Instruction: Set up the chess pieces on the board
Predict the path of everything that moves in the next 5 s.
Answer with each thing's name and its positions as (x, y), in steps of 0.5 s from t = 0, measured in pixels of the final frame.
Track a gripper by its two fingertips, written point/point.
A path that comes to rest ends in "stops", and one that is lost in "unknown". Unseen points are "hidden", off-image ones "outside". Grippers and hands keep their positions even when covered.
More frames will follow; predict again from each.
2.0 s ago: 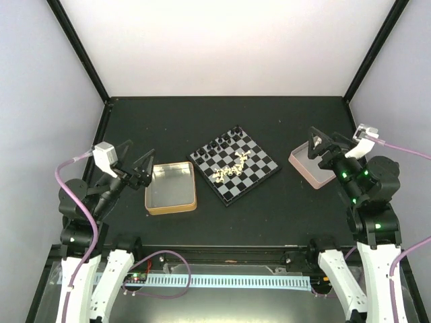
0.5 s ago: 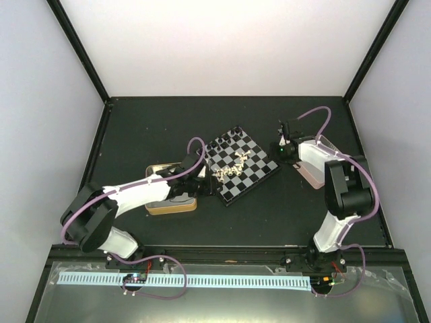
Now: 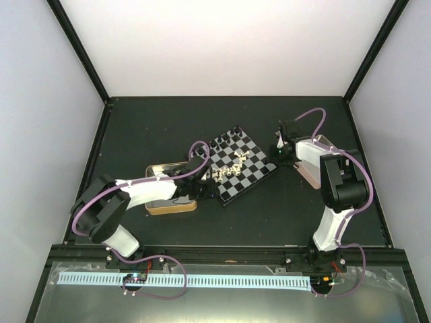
black and grey chessboard: (233, 166) (236, 169) (238, 174) stops
white pawn: (240, 164) (243, 170) (243, 176) (244, 180) (244, 180) hidden hidden hidden hidden hidden (269, 188)
white pawn: (236, 167) (236, 172) (237, 177) (238, 180) (238, 180) hidden hidden hidden (238, 180) stops
tall white chess piece: (235, 172) (234, 178) (234, 183) stops
tall white chess piece: (239, 169) (239, 175) (240, 180) stops
white chess piece: (242, 159) (245, 165) (246, 172) (248, 176) (248, 176) hidden hidden hidden (248, 176) stops
robot's left gripper: (211, 195)/(219, 193) (210, 196)/(214, 195) (205, 199)/(210, 199) (203, 201)/(208, 200) (200, 188)/(208, 188) (195, 183)/(205, 183) stops
robot's right gripper: (267, 159)/(275, 161) (271, 171)/(277, 173) (273, 184)/(277, 185) (276, 185)/(284, 188) (252, 176)/(263, 175) (242, 178)/(249, 177) (245, 178)/(247, 177) (251, 172)/(252, 172) (270, 190)/(272, 190) (269, 187)/(271, 187) (264, 184)/(272, 183)

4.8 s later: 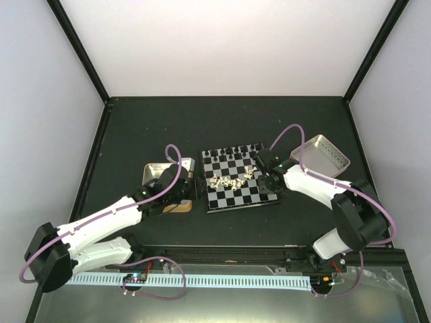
white pawn: (238, 180) (238, 180) hidden hidden hidden hidden hidden hidden (261, 188) stops
robot's left gripper: (196, 183)/(206, 183) (189, 181)/(200, 181) (182, 180)/(193, 179) (181, 180)/(193, 180) (181, 180)/(193, 180) (181, 181)/(193, 180) (182, 183)/(193, 183) (183, 184)/(194, 184) (183, 184)/(194, 184) (181, 182)/(192, 183) (175, 176)/(189, 178)
robot's right gripper: (267, 188)/(273, 187) (248, 178)/(258, 177) (237, 180)/(242, 179) (237, 182)/(240, 181) (237, 183)/(240, 182) (241, 179)/(242, 178) (260, 189)/(261, 189) (260, 186)/(261, 186) (258, 186)/(265, 185) (249, 181)/(258, 180) (233, 185)/(243, 182)

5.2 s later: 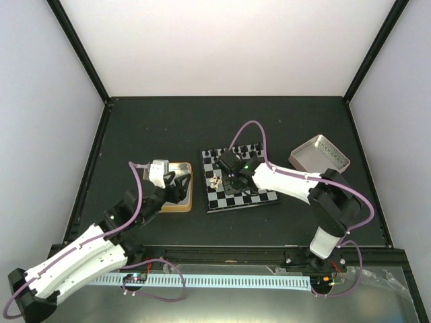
robot's left gripper: (175, 173)/(190, 175) (176, 174)/(192, 175) (176, 175)/(192, 175) (179, 175)/(194, 176) (198, 170)/(210, 174) (222, 181)/(227, 182) (224, 183)/(229, 186) (225, 187)/(226, 188) (218, 181)/(220, 182) (230, 189)/(232, 190) (242, 196)/(244, 197)
robot's right gripper: (228, 187)/(238, 184) (229, 187)/(236, 185) (232, 189)/(238, 188) (235, 188)/(239, 187) (228, 186)/(230, 182) (225, 195)/(226, 190) (226, 196)/(227, 191) (225, 194)/(227, 189) (238, 187)/(253, 178) (271, 182)/(290, 187) (278, 184)/(297, 191)

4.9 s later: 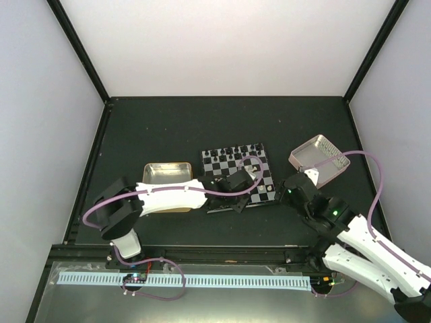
tall white chess piece: hidden hidden hidden hidden hidden (240, 183) hidden hidden hidden (232, 174) (228, 177)
robot's left gripper: (241, 196)/(243, 197) (246, 198)/(248, 199) (247, 198)/(249, 199) (245, 196)/(250, 199) (235, 181)/(246, 186) (195, 169)/(208, 171) (180, 174)/(194, 176) (180, 175)/(194, 177) (180, 175)/(194, 177) (191, 178)/(204, 178) (207, 180)/(216, 181)
robot's right gripper: (278, 184)/(296, 190) (279, 185)/(298, 191) (279, 185)/(297, 191) (278, 184)/(297, 190) (271, 184)/(290, 188) (243, 179)/(258, 178) (238, 181)/(248, 179) (238, 184)/(246, 182) (239, 184)/(243, 183) (234, 178)/(239, 176) (222, 183)/(224, 181)

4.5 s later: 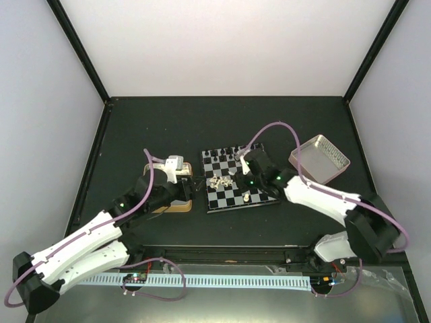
tall white chess piece: (232, 174) (228, 177) (224, 180) (224, 182) (222, 184) hidden hidden hidden hidden (231, 202) (231, 202)
robot's left gripper: (191, 177)/(205, 178) (208, 180)/(216, 181) (218, 181)/(223, 182) (220, 182)/(222, 183) (218, 183)/(220, 183) (222, 195)/(223, 195) (227, 199)/(228, 200) (229, 199)/(230, 200) (224, 194)/(235, 199) (201, 174)/(215, 177) (177, 171)/(194, 173)
robot's right gripper: (234, 178)/(238, 176) (222, 183)/(224, 181) (222, 184)/(224, 181) (223, 187)/(224, 184) (229, 187)/(238, 180) (261, 172)/(276, 172) (267, 174)/(283, 176) (268, 175)/(284, 178) (266, 176)/(282, 178) (259, 179)/(275, 180) (255, 182)/(268, 184)

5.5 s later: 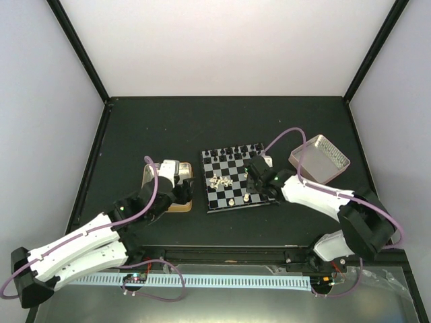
white chess piece: (248, 176) hidden hidden hidden hidden (228, 175) (222, 179) (221, 182) (220, 184) (218, 194) hidden
robot's left gripper: (179, 177)/(195, 179) (181, 179)/(197, 181) (182, 180)/(198, 181) (183, 180)/(199, 182) (184, 180)/(199, 182) (195, 182)/(210, 184) (212, 182)/(219, 183) (218, 181)/(219, 181) (216, 182)/(216, 182) (215, 192)/(216, 192) (220, 200)/(221, 200)
robot's right gripper: (249, 182)/(261, 183) (247, 176)/(255, 177) (244, 176)/(252, 176) (241, 179)/(247, 178) (240, 177)/(243, 176) (229, 178)/(231, 176) (222, 182)/(223, 181) (222, 185)/(223, 183) (224, 186)/(229, 180) (248, 174)/(260, 172) (255, 176)/(268, 175)

